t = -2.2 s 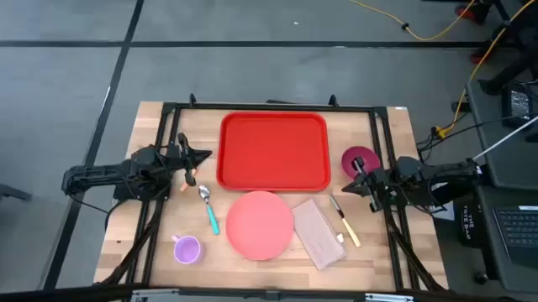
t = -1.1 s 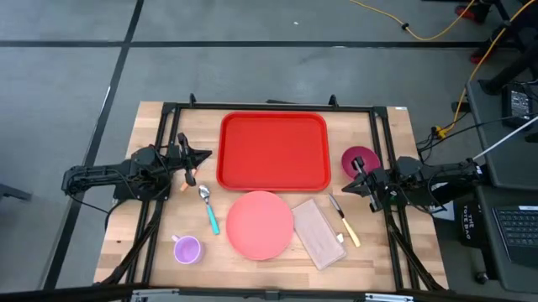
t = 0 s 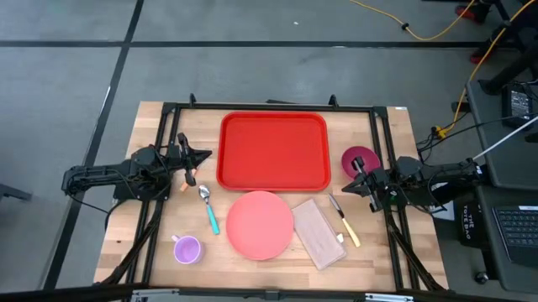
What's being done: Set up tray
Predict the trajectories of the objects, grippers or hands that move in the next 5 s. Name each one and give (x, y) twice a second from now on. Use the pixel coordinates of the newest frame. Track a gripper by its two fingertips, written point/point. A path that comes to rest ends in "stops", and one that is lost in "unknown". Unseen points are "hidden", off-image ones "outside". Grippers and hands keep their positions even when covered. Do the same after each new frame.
robot's left gripper: (212, 153)/(212, 153) (212, 153)/(212, 153) (212, 153)/(212, 153) (212, 153)/(212, 153) (212, 153)/(212, 153) (212, 153)/(212, 153) (214, 160)/(214, 160) (220, 163)/(220, 163) (229, 176)/(229, 176) (226, 196)/(226, 196) (205, 218)/(205, 218)
robot's right gripper: (343, 191)/(343, 190) (343, 191)/(343, 190) (343, 191)/(343, 190) (343, 191)/(343, 190) (343, 191)/(343, 190) (343, 191)/(343, 190) (340, 183)/(340, 183) (337, 176)/(337, 176) (330, 177)/(330, 177) stops

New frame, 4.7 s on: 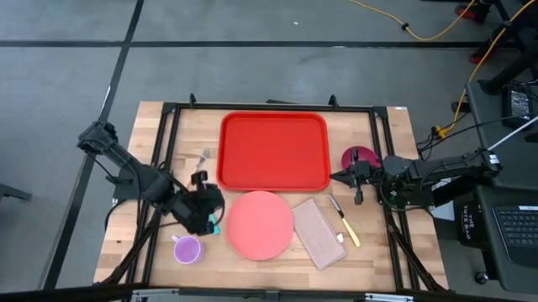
robot's left gripper: (221, 204)/(221, 204) (196, 224)/(196, 224) (190, 227)/(191, 227) (189, 228)/(189, 228) (186, 227)/(188, 233) (187, 227)/(190, 234) (187, 228)/(190, 236) (184, 236)/(187, 243) stops

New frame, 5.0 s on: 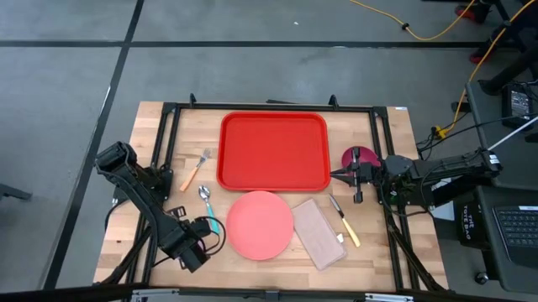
purple mug: (187, 250) (188, 250) (188, 251) (185, 250) (193, 239) (202, 224) (214, 198) (225, 173) (235, 153) (243, 137) (246, 126)
robot's left gripper: (186, 234)/(188, 241) (188, 236)/(190, 243) (185, 238)/(186, 243) (184, 240)/(184, 240) (188, 226)/(188, 226) (198, 212)/(198, 212) (211, 186)/(211, 186) (215, 165)/(215, 165) (233, 140)/(233, 140) (236, 130)/(236, 130) (240, 120)/(240, 120)

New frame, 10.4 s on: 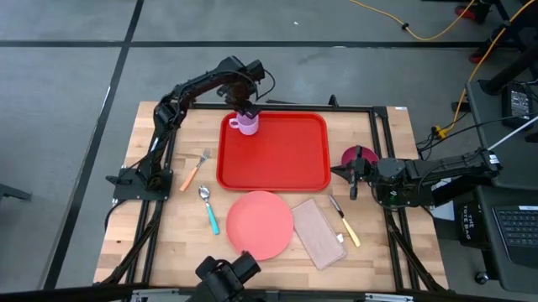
robot's left gripper: (237, 112)/(242, 116) (235, 103)/(239, 108) (244, 103)/(246, 106) (247, 118)/(247, 118) (235, 131)/(235, 131) (241, 147)/(241, 147) (241, 189)/(241, 189) (228, 213)/(228, 213) (224, 209)/(224, 210) (220, 209)/(221, 210) (225, 208)/(226, 210)

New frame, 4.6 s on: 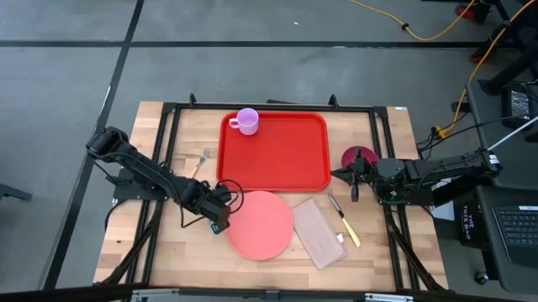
pink plate: (260, 225) (260, 225) (260, 225) (260, 225) (260, 225) (259, 228) (256, 236) (257, 235) (265, 214) (262, 194) (258, 173)
robot's left gripper: (221, 208)/(222, 211) (224, 207)/(226, 210) (223, 209)/(226, 213) (224, 209)/(228, 214) (228, 215)/(233, 220) (228, 214)/(232, 219) (229, 218)/(230, 218) (234, 214)/(234, 214) (238, 197)/(238, 197) (233, 184)/(233, 184) (231, 163)/(231, 163)

